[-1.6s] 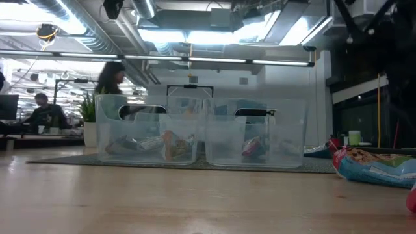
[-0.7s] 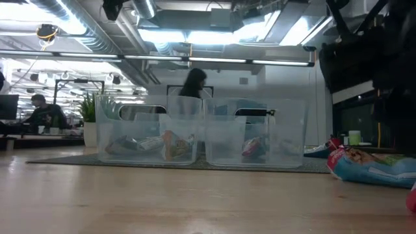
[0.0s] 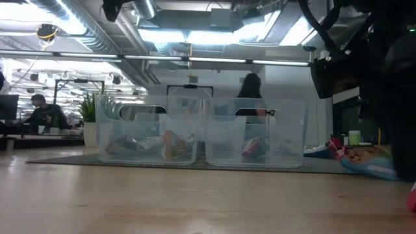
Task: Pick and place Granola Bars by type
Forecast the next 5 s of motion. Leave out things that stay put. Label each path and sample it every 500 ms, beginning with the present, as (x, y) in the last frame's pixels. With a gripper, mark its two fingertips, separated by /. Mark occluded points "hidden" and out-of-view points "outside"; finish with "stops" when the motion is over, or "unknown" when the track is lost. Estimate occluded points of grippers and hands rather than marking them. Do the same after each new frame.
blue and red snack bag: (380, 162) hidden hidden (287, 31) (255, 97) (242, 138) (243, 142) (243, 147) stops
robot's left gripper: outside outside outside outside outside outside (145, 8)/outside stops
robot's right gripper: (413, 184)/(410, 184) (339, 27)/(339, 29) outside (260, 20)/(260, 23) (245, 98)/(246, 100) (262, 62)/(264, 78) outside outside outside outside outside

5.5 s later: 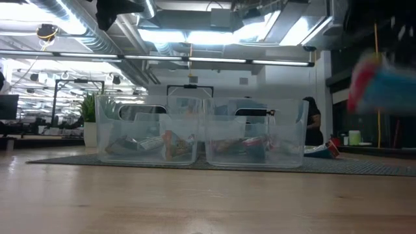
blue and red snack bag: (389, 87) (384, 6) (346, 7) (309, 8) (274, 37) (255, 93) (248, 127) (240, 140) stops
robot's left gripper: (145, 10)/outside (144, 14)/(144, 1) (144, 14)/(144, 1) (144, 17)/(145, 5) (143, 18)/(144, 5) (143, 18)/(144, 6) (143, 18)/(144, 6) (141, 21)/(142, 9) (140, 23)/(141, 11) (141, 25)/(142, 13) (140, 26)/(143, 15)
robot's right gripper: outside outside outside outside (263, 47)/(263, 47) (253, 94)/(253, 95) (246, 87)/(248, 93) (287, 53)/(293, 55) (305, 78)/(311, 78) (303, 119)/(315, 118) (295, 132)/(310, 134)

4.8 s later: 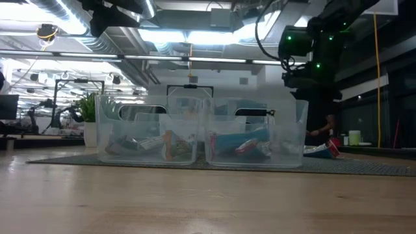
blue and red snack bag: (243, 148) (243, 148) (243, 148) (234, 148) (229, 149) stops
blue and red snack bag: (240, 140) (240, 140) (240, 140) (233, 140) (228, 140) stops
blue and red snack bag: (315, 151) (315, 151) (315, 151) (315, 149) (318, 144) (323, 126) hidden hidden (250, 23) (242, 59) (237, 88)
clear plastic bin: (149, 130) (149, 130) (149, 130) (135, 129) (127, 129) stops
clear plastic bin: (255, 133) (255, 133) (255, 133) (244, 132) (236, 131) stops
gray mesh mat: (222, 163) (222, 163) (222, 163) (214, 164) (209, 164) stops
robot's right gripper: (300, 126)/(314, 127) (297, 146)/(310, 146) (298, 157)/(309, 157) (301, 157)/(304, 157) (312, 155)/(313, 155) (311, 103)/(311, 104) outside outside outside (229, 78)/(229, 79) (227, 93)/(228, 98)

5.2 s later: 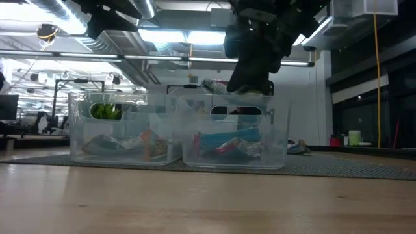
blue and red snack bag: (237, 92) (235, 114) (234, 136) (233, 140) stops
blue and white granola bar: (294, 148) (294, 148) (294, 148) (294, 148) (294, 148) (294, 148) (294, 148) (288, 131) (274, 91) (252, 57) (228, 23)
robot's left gripper: (139, 30)/(141, 20) (138, 32)/(141, 21) (137, 32)/(141, 22) (137, 33)/(141, 23) (137, 33)/(141, 24) (137, 34)/(141, 24) (137, 34)/(141, 24) (137, 34)/(141, 24) (137, 34)/(141, 24) (136, 32)/(140, 23) (129, 19)/(132, 8)
robot's right gripper: (226, 89)/(229, 100) (234, 86)/(242, 98) (267, 46)/(275, 49) (277, 62)/(285, 64) (276, 112)/(287, 115) (276, 136)/(288, 137) (282, 152)/(292, 151) (286, 150)/(287, 150) (276, 113)/(277, 113) outside outside

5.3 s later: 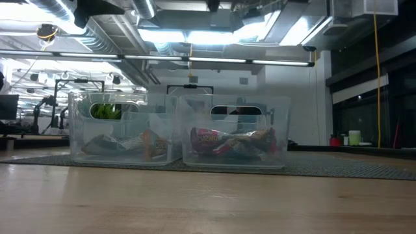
blue and white granola bar: (213, 3) (177, 61) (141, 119) (133, 131) stops
robot's left gripper: (126, 13)/(129, 1) (126, 13)/(129, 1) (126, 13)/(129, 1) (128, 14)/(130, 3) outside (131, 1)/outside (131, 2)/outside (148, 5)/(154, 1) (171, 34)/(177, 32) (161, 89)/(163, 89) (158, 120)/(158, 121)
robot's right gripper: outside (156, 59)/(156, 61) (152, 54)/(156, 64) outside outside (336, 16)/(328, 28) (332, 39)/(325, 48) (334, 54)/(325, 64) stops

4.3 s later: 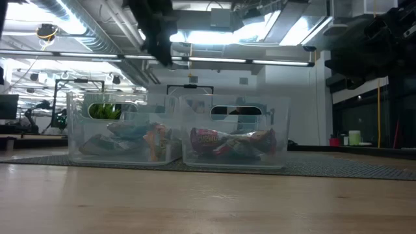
brown wrapped granola bar: hidden hidden hidden hidden hidden (171, 76) (181, 31) (194, 21) (208, 64) hidden hidden
robot's left gripper: (168, 65)/(172, 64) (159, 112)/(159, 112) (158, 130)/(157, 131) (160, 142)/(159, 144) (157, 144)/(157, 144) (174, 67)/(174, 67) outside (208, 6)/(208, 5) (208, 63)/(208, 62) (210, 87)/(210, 86) (201, 84)/(204, 80)

